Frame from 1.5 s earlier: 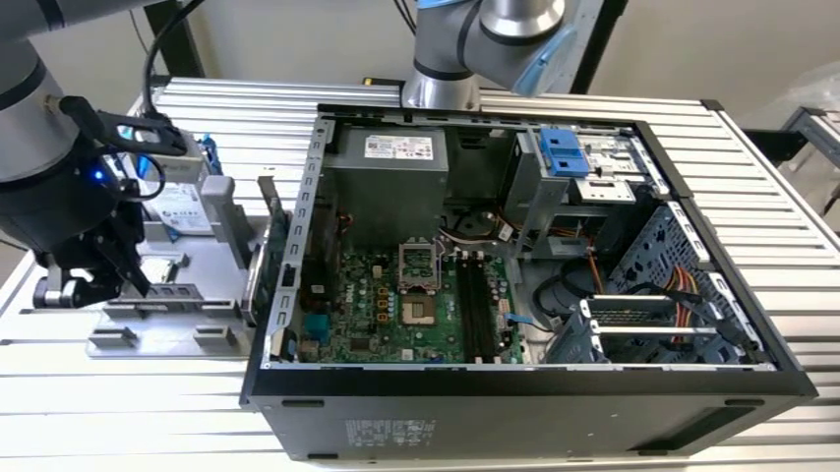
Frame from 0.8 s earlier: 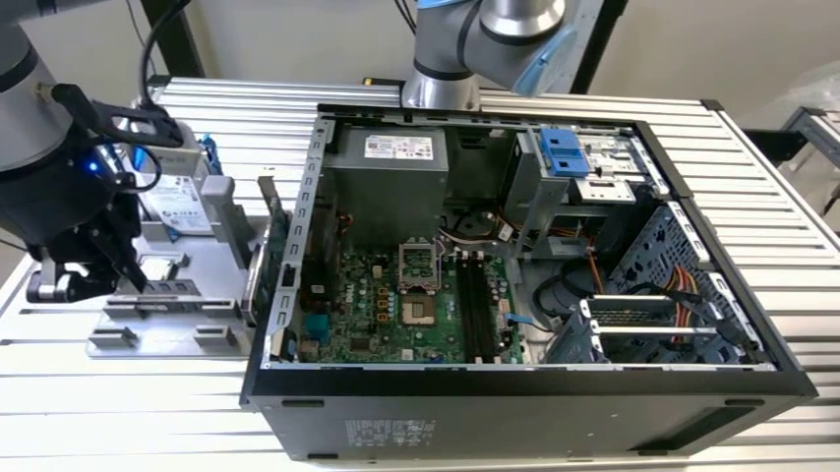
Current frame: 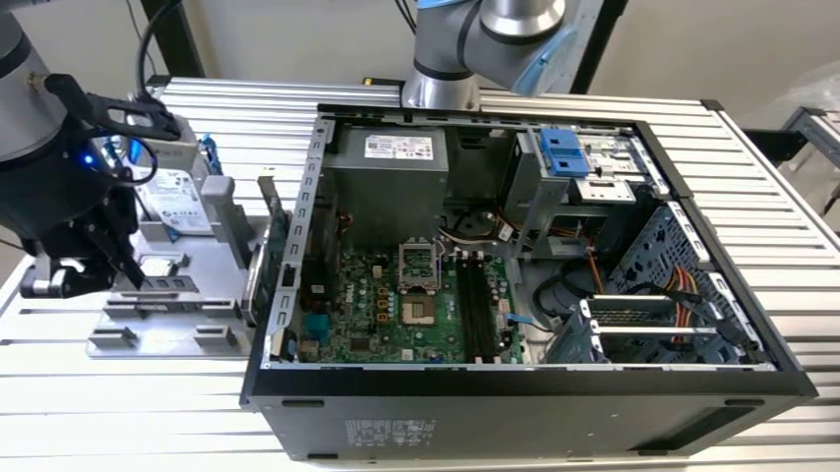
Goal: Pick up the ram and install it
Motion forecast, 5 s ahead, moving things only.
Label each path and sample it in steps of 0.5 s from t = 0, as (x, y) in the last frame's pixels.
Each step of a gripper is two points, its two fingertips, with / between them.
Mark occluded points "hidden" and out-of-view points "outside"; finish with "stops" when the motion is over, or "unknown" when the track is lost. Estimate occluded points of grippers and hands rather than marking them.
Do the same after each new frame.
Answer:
RAM stick: (122, 286) (120, 284) (119, 282) (117, 281) (115, 279) (114, 278) (112, 276) (111, 275) stops
gripper: (131, 283)/(131, 283) (129, 281)/(129, 281) (128, 279)/(128, 279) (126, 277)/(126, 277) (125, 275)/(125, 275) (123, 274)/(123, 274) (123, 273)/(123, 273) stops

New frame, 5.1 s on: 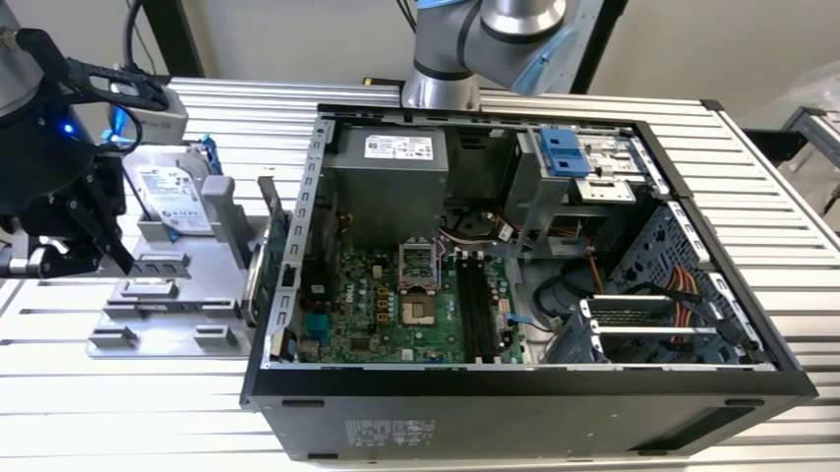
RAM stick: (106, 270) (105, 269) (104, 268) (103, 266) (101, 265) (100, 264) (99, 262) (97, 261) (96, 260) stops
gripper: (119, 268)/(119, 268) (118, 266)/(118, 266) (117, 265)/(117, 265) (116, 264)/(116, 264) (115, 262)/(115, 262) (114, 261)/(114, 261) (113, 260)/(113, 260) (112, 259)/(112, 259) (112, 258)/(112, 258) stops

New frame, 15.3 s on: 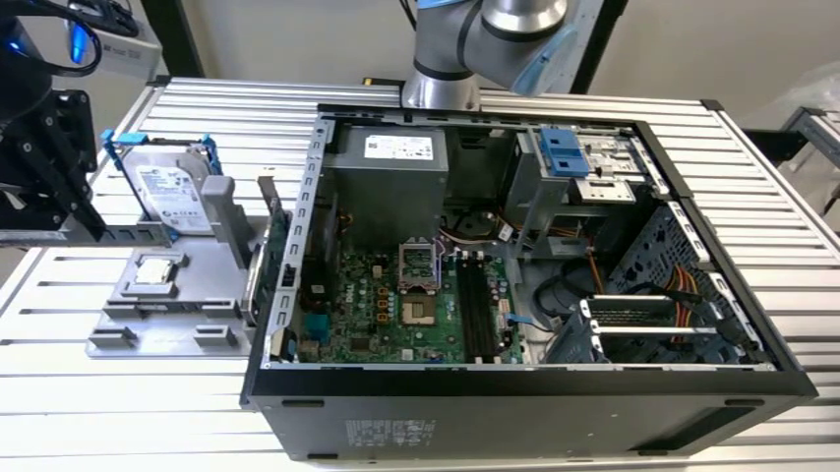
RAM stick: (75, 236) (74, 235) (73, 234) (72, 233) (71, 232) (68, 228) (64, 224) (61, 220) (60, 218) (63, 218) (67, 218)
gripper: (90, 233)/(90, 233) (89, 232)/(89, 232) (88, 231)/(88, 231) (87, 230)/(87, 230) (87, 229)/(87, 229) (85, 227)/(85, 227) (81, 222)/(81, 222) (78, 216)/(78, 216) (77, 215)/(77, 215) (78, 214)/(78, 214) (84, 215)/(84, 215)

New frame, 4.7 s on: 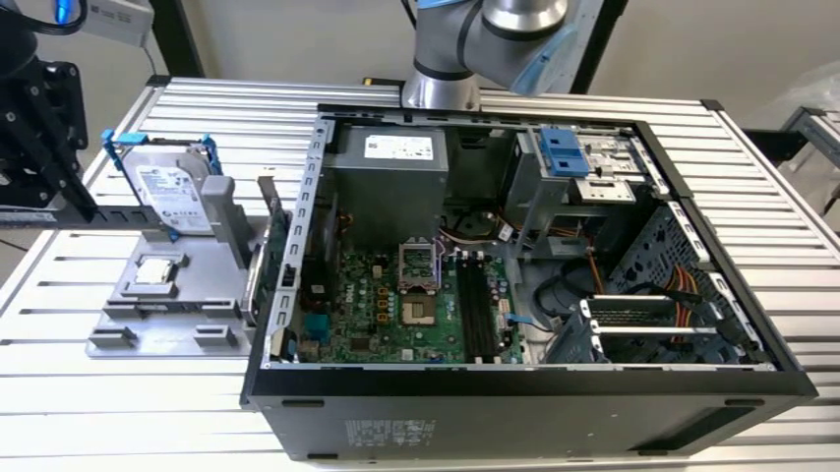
RAM stick: (64, 218) (69, 218) (74, 218) (79, 218) (84, 218) (88, 218) (92, 218) (95, 218) (100, 218) (106, 218) (113, 218)
gripper: (81, 215)/(81, 215) (85, 215)/(85, 215) (91, 215)/(91, 215) (96, 215)/(96, 215) (100, 215)/(100, 215) (103, 215)/(103, 215) (107, 215)/(107, 215) (111, 215)/(111, 215) (115, 215)/(115, 215) (119, 215)/(119, 215) (125, 215)/(125, 215)

